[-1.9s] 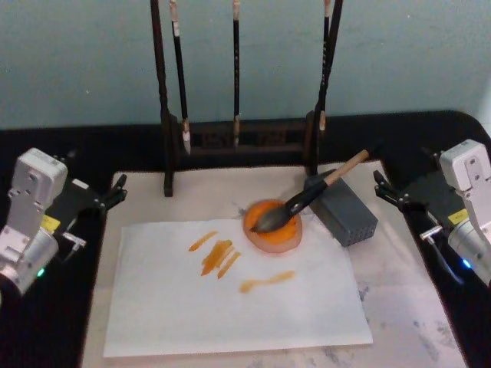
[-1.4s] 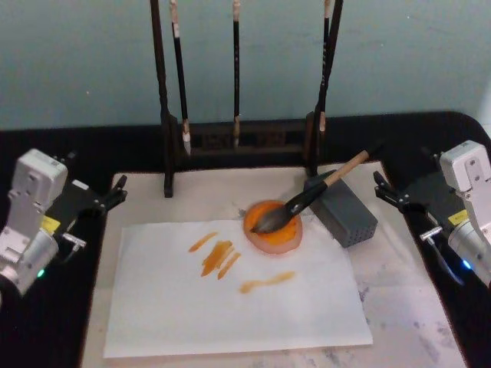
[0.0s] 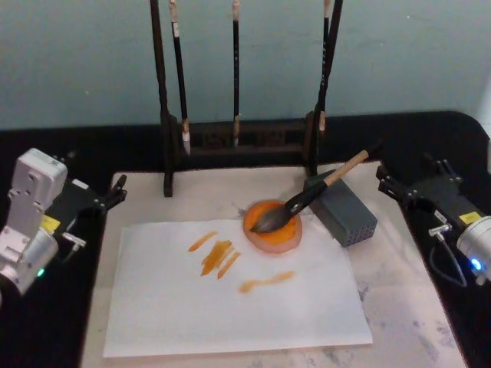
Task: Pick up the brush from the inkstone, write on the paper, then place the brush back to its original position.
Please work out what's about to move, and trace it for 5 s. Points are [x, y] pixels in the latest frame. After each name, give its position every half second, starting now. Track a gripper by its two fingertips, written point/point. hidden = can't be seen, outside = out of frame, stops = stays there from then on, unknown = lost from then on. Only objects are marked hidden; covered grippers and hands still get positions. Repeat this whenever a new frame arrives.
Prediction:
right gripper: [380, 168]/[425, 156] [374, 162]/[409, 169] [376, 151]/[390, 171] [372, 149]/[376, 168] [366, 149]/[370, 167] [360, 149]/[364, 165] [356, 146]/[361, 163] [351, 143]/[358, 162] [354, 146]/[359, 158] [357, 149]/[360, 156] [358, 144]/[361, 150]

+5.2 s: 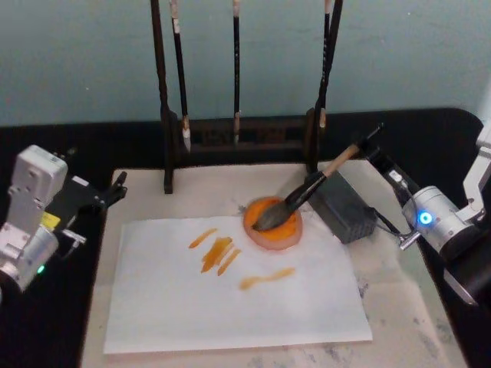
large calligraphy brush with wooden handle: [312, 185] [315, 173] [318, 157] [288, 149] [256, 166] [216, 189] [203, 213] [208, 219] [216, 205] [223, 192] [214, 202]
right gripper: [357, 140]/[361, 146] [358, 127]/[362, 133] [336, 104]/[343, 107] [292, 98]/[301, 96] [252, 123]/[262, 119] [209, 147]/[217, 141] [193, 167]/[200, 161] [198, 176]/[206, 169] [206, 164]/[215, 158] [215, 152]/[223, 146] [205, 160]/[213, 154]

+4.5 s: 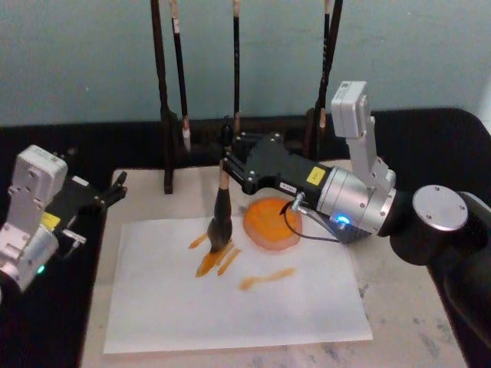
large calligraphy brush with wooden handle: [223, 192] [214, 202] [204, 212] [206, 211] [226, 193] [247, 176] [273, 168] [300, 163] [328, 157] [322, 166] [317, 174]
right gripper: [215, 152]/[223, 146] [205, 160]/[213, 154] [195, 168]/[203, 162] [199, 166]/[208, 160] [225, 147]/[234, 142] [250, 128]/[260, 123] [286, 118]/[295, 115] [325, 110]/[332, 109] [363, 102]/[370, 103] [363, 114]/[369, 117] [363, 127]/[368, 130]

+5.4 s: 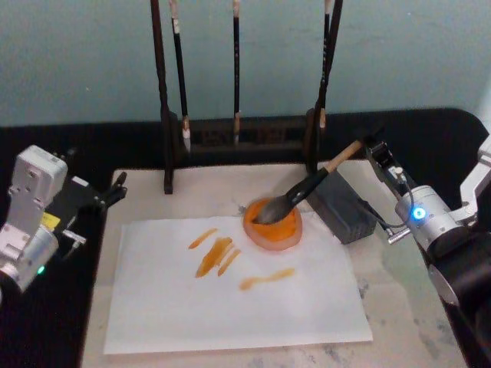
large calligraphy brush with wooden handle: [313, 181] [312, 184] [311, 187] [311, 190] stops
right gripper: [364, 136]/[367, 141] [365, 141]/[368, 146] [365, 146]/[369, 151] [366, 149]/[369, 154] [365, 150]/[369, 155] [364, 149]/[368, 157] [365, 143]/[368, 158] [370, 140]/[373, 159] [375, 137]/[378, 161] [341, 139]/[367, 143] [314, 141]/[358, 129]

